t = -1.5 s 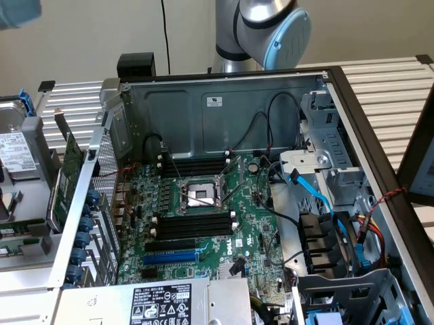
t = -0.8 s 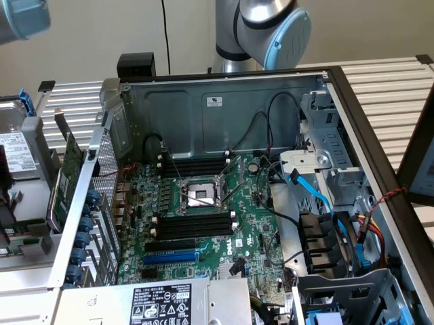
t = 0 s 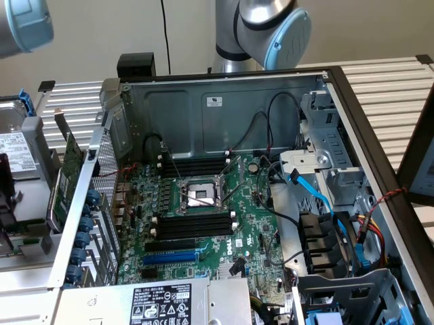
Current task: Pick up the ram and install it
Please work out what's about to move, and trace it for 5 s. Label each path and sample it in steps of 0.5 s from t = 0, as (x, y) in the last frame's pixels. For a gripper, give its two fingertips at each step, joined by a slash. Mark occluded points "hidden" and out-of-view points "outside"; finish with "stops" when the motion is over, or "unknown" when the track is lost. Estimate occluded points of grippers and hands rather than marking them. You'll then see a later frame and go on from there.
green RAM stick: (14, 248) (13, 245) (13, 242) (13, 239) (12, 236) (10, 227) (8, 216) (6, 204) (7, 193) (7, 183) (7, 169)
black two-finger gripper: (10, 252)/(17, 237) (9, 249)/(15, 236) (9, 245)/(13, 236) (8, 242)/(11, 235) (7, 239)/(9, 234) outside outside outside outside outside outside

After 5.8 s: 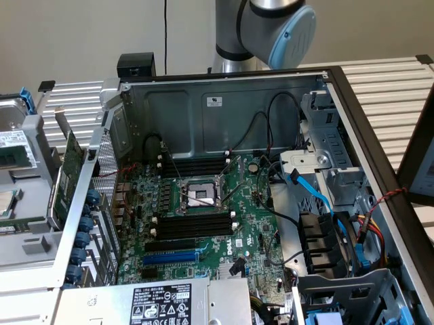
green RAM stick: (9, 157) (10, 156) (12, 151) (14, 144) (16, 140) (19, 136) (24, 132) (34, 130) (44, 128) (54, 126) (70, 124)
black two-finger gripper: outside (0, 158)/(1, 154) (2, 153)/(3, 149) (4, 146)/(6, 142) (11, 141)/(13, 137) (19, 137)/(21, 133) (27, 134)/(29, 129) (40, 131)/(42, 127) (53, 128)/(54, 124) (66, 126)/(67, 122) (82, 124)/(83, 119)

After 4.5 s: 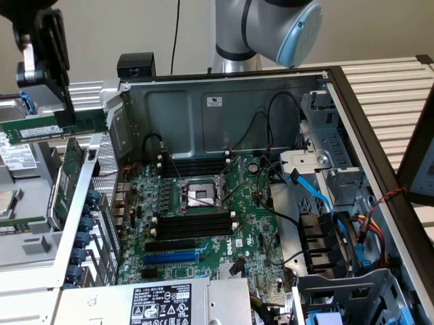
green RAM stick: (54, 126) (70, 124) (87, 122) (103, 121) (119, 119) (136, 117) (152, 115) (168, 114) (177, 115) (185, 117) (192, 119)
black two-finger gripper: (66, 126)/(67, 122) (82, 124)/(83, 119) (98, 122)/(100, 117) (115, 120)/(117, 116) (132, 118)/(133, 114) (148, 116)/(149, 112) (165, 115)/(165, 111) (181, 113)/(182, 109) (189, 115)/(190, 111) (198, 117)/(198, 113) (204, 119)/(204, 115)

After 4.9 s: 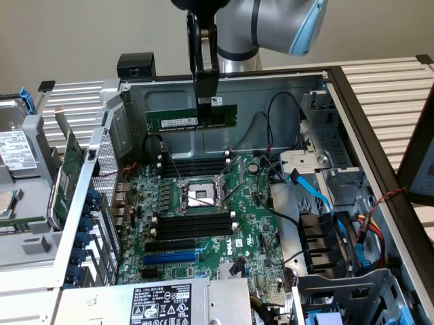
green RAM stick: (192, 118) (192, 119) (192, 121) (192, 124) (192, 131) (191, 136) (192, 142) (192, 146) (192, 150) (192, 154) (192, 158)
black two-finger gripper: (204, 119)/(204, 115) (204, 120)/(204, 116) (204, 122)/(204, 118) (204, 125)/(204, 121) (203, 131)/(203, 127) (203, 137)/(203, 133) (204, 142)/(204, 138) (204, 146)/(204, 142) (204, 151)/(204, 147) (203, 155)/(203, 151) (203, 159)/(203, 155)

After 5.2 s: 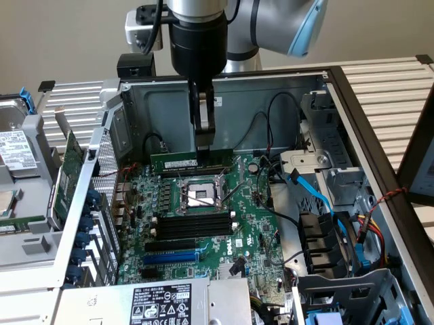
green RAM stick: (192, 161) (192, 166) (193, 171) (193, 176) (193, 180) (193, 185) (193, 191) (193, 196) (193, 202) stops
black two-finger gripper: (203, 162)/(203, 158) (203, 166)/(203, 162) (203, 172)/(203, 168) (203, 177)/(203, 173) (203, 182)/(203, 177) (203, 186)/(203, 182) (203, 192)/(203, 188) (203, 197)/(203, 193) (203, 203)/(203, 199) stops

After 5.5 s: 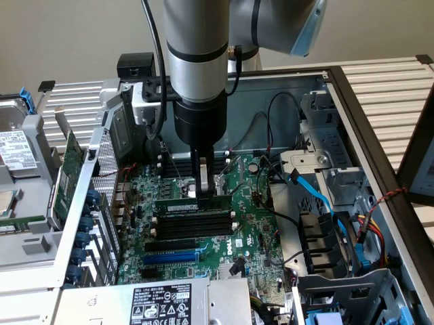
green RAM stick: (193, 206) (193, 206) (193, 207) (193, 208) (193, 210) (193, 210) (193, 211) (193, 212) (193, 213) stops
black two-finger gripper: (204, 207)/(204, 202) (204, 207)/(204, 203) (204, 208)/(204, 204) (204, 209)/(204, 205) (204, 210)/(204, 206) (204, 211)/(204, 207) (204, 212)/(204, 208) (204, 212)/(204, 208) (204, 214)/(204, 210) stops

